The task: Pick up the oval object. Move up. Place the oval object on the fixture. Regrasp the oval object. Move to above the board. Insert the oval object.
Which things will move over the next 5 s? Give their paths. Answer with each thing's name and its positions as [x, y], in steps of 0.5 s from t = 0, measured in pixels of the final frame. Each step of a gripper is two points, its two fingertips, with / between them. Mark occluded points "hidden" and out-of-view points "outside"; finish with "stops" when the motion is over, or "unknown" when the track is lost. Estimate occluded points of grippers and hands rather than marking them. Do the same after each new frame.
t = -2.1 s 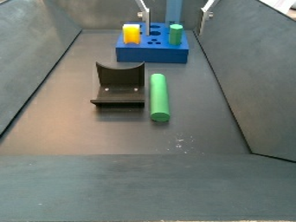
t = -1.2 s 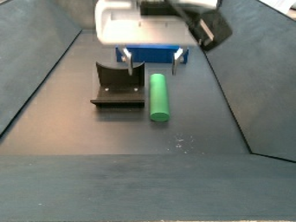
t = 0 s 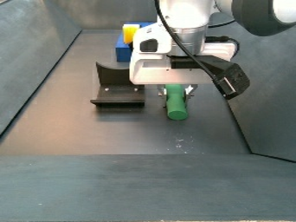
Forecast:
green oval peg: [175, 96] [175, 94] [175, 86] [174, 79] [176, 64] [180, 39] [175, 21] [154, 17] [134, 15] [123, 13] [118, 10]
gripper: [167, 104]/[182, 104] [167, 102]/[181, 102] [165, 102]/[180, 102] [166, 90]/[181, 90] [167, 77]/[183, 76] [169, 51]/[188, 51] [165, 29]/[185, 30] [142, 26]/[163, 28] [124, 24]/[143, 26] [109, 22]/[128, 24] [110, 20]/[128, 21]

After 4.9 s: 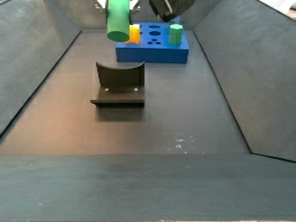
green oval peg: [118, 10] [118, 8] [121, 44] [120, 67] [118, 70] stops
gripper: [109, 20]/[127, 21] [110, 20]/[127, 20] [112, 50]/[128, 49] [112, 75]/[127, 75] [100, 66]/[134, 66] [95, 42]/[132, 41] [112, 40]/[150, 39] [134, 40]/[171, 40] [151, 47]/[183, 51] [153, 47]/[180, 53] [155, 49]/[177, 54]

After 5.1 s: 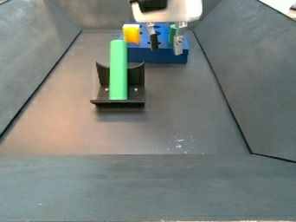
green oval peg: [118, 70] [118, 70] [118, 70] [118, 70] [118, 70] [118, 70] [118, 70] [118, 70] [118, 69] [116, 61] [114, 38]
gripper: [156, 50]/[176, 53] [158, 53]/[170, 51] [163, 56]/[167, 45] [166, 57]/[166, 45] [166, 57]/[168, 45] [156, 56]/[158, 43] [143, 57]/[142, 43] [134, 57]/[131, 44] [127, 57]/[122, 44] [123, 48]/[121, 41] [123, 24]/[121, 16]

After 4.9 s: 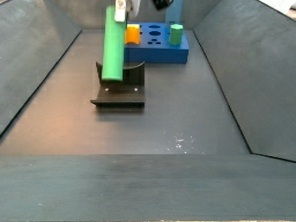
green oval peg: [114, 44] [113, 18] [117, 2] [122, 0] hidden hidden hidden hidden hidden [162, 0] [160, 0]
gripper: [124, 29]/[121, 21] [124, 2]/outside outside outside outside outside outside outside outside outside outside

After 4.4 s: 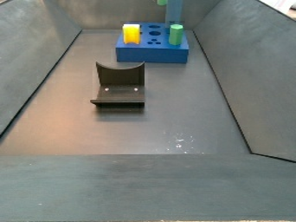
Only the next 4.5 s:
green oval peg: [162, 0] [161, 0] [159, 0] [158, 0] [158, 2] [152, 6] [153, 8] [155, 9] [157, 10] [158, 10]

